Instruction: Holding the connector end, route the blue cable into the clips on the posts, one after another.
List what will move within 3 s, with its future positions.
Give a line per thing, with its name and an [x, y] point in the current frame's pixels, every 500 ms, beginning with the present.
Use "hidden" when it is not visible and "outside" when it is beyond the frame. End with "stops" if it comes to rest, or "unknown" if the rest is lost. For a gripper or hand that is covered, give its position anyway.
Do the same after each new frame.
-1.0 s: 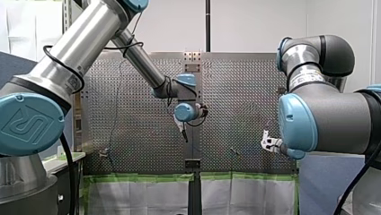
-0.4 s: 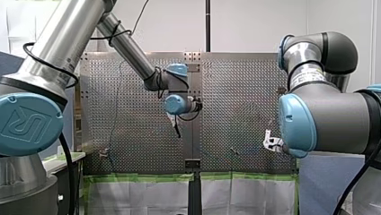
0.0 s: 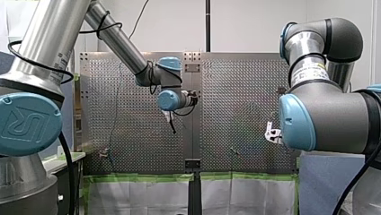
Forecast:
robot's right gripper: [274, 135] [273, 120] stops

